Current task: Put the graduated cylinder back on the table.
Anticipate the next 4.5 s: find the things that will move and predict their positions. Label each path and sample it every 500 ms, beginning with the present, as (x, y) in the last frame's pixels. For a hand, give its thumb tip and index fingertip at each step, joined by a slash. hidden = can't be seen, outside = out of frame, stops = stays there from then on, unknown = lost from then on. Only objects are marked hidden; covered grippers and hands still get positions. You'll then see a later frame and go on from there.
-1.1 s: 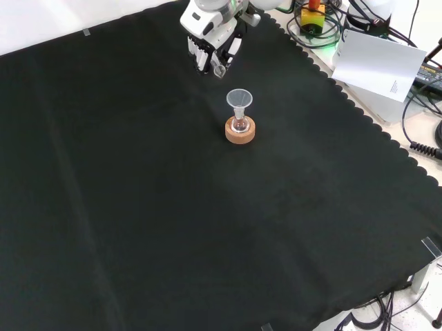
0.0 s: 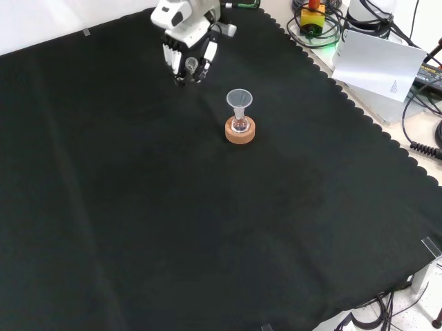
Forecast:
clear graduated cylinder: (192, 69) (173, 86) (160, 97) (151, 106) (144, 113) (144, 117) stops
white five-fingered robot hand: (196, 79)/(184, 82) (178, 97)/(166, 101) (163, 110)/(152, 113) (156, 118)/(145, 122) (151, 125)/(139, 129) (151, 128)/(140, 132) (152, 128)/(139, 133) (154, 125)/(130, 133) (156, 111)/(117, 117) (157, 84)/(110, 83)

